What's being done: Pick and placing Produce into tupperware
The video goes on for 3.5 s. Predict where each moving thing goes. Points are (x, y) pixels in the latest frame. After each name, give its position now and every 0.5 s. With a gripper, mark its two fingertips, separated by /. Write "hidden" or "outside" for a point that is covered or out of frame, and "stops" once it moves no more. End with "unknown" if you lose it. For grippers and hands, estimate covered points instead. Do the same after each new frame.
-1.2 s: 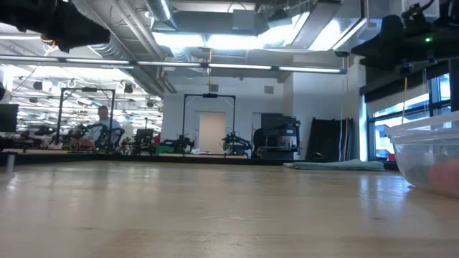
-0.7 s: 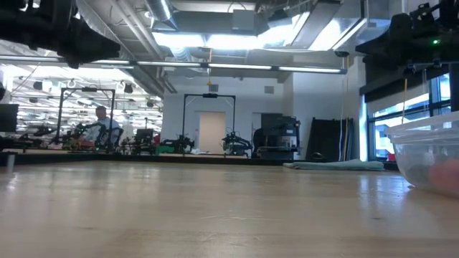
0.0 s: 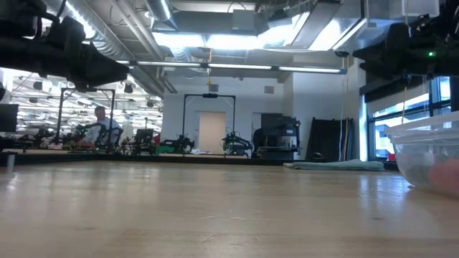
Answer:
robot's right gripper: (353, 54)/(359, 65) (349, 72)/(356, 83) (348, 82)/(356, 95) stops

